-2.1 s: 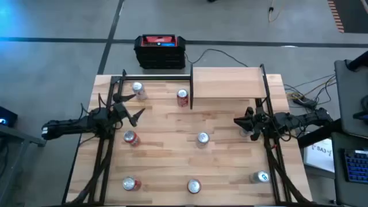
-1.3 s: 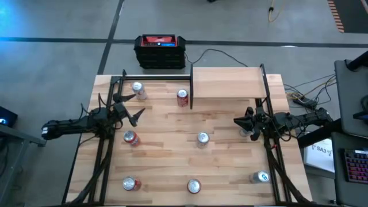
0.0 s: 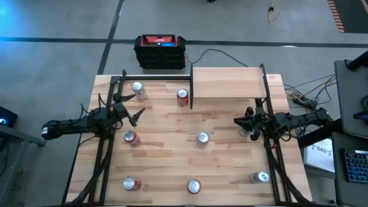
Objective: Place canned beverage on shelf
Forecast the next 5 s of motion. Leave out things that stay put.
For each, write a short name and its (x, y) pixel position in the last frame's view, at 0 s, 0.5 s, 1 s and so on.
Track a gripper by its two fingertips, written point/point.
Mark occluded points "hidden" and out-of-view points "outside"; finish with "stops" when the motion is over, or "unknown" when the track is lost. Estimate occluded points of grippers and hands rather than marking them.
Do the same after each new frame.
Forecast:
robot's right gripper: (233, 122)/(233, 121) (235, 113)/(235, 113) (238, 109)/(238, 109) (248, 111)/(248, 111) (243, 124)/(244, 124) (247, 122)/(247, 121) (247, 122)/(248, 122) (247, 123)/(248, 122) (248, 123)/(249, 123) (247, 128)/(254, 126) (245, 130)/(258, 125)

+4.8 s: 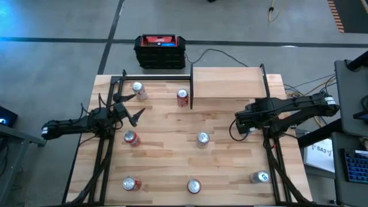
slim teal and silver can: (248, 129) (248, 129) (248, 129) (248, 129) (247, 129) (246, 120) (242, 101) (244, 91) (246, 81) (244, 77) (244, 77)
robot's right gripper: (246, 130)/(259, 125) (243, 128)/(256, 123) (243, 129)/(256, 125) (242, 129)/(252, 126) (242, 129)/(249, 127) (244, 121)/(251, 117) (243, 96)/(250, 91) (250, 85)/(257, 81) (245, 77)/(253, 74) (241, 72)/(249, 71) (240, 73)/(251, 70)

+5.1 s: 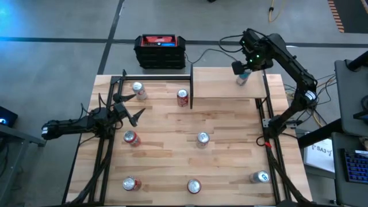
robot's right gripper: (239, 73)/(251, 70) (242, 89)/(256, 91) (231, 103)/(244, 102) (233, 95)/(247, 98) (235, 90)/(249, 91) (236, 83)/(252, 83) (237, 82)/(253, 83) (241, 75)/(256, 78) (241, 73)/(256, 76) (239, 73)/(255, 75) (238, 71)/(253, 74)

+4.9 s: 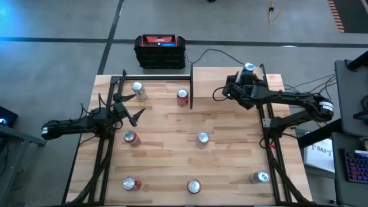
slim teal and silver can: (246, 73) (246, 73) (246, 72) (245, 72) (251, 71) (257, 69) stops
robot's right gripper: (238, 71)/(253, 74) (237, 69)/(251, 71) (237, 69)/(250, 70) (239, 70)/(247, 71) (246, 69)/(254, 71) (253, 65)/(261, 68) (253, 63)/(261, 65) (252, 62)/(262, 65) (251, 64)/(262, 68) (250, 71)/(261, 74) (240, 104)/(251, 105)

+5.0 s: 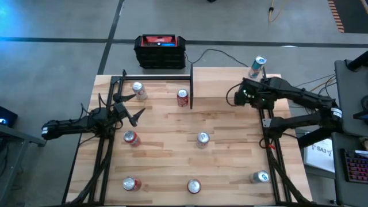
silver and red soda can: (202, 140) (202, 140) (202, 140) hidden (202, 140) (202, 140) (202, 140) (205, 136) (212, 124) (212, 118) (212, 116)
robot's right gripper: (240, 104)/(251, 105) (223, 132)/(233, 128) (210, 143)/(216, 134) (201, 142)/(207, 132) (197, 142)/(207, 131) (198, 143)/(207, 132) (198, 142)/(205, 134) (201, 137)/(207, 129) (207, 122)/(214, 115) (208, 114)/(216, 108) (207, 114)/(216, 109)

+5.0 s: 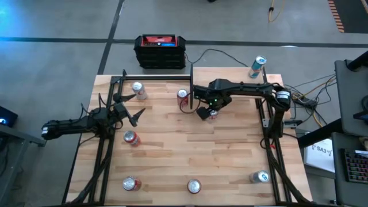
robot's right gripper: (207, 114)/(216, 109) (207, 121)/(218, 114) (210, 123)/(223, 119) (209, 120)/(221, 118) (207, 123)/(219, 119) (206, 123)/(217, 120) (205, 118)/(217, 115) (206, 112)/(218, 110) (205, 109)/(217, 108) (206, 109)/(215, 108) (203, 111)/(213, 110)

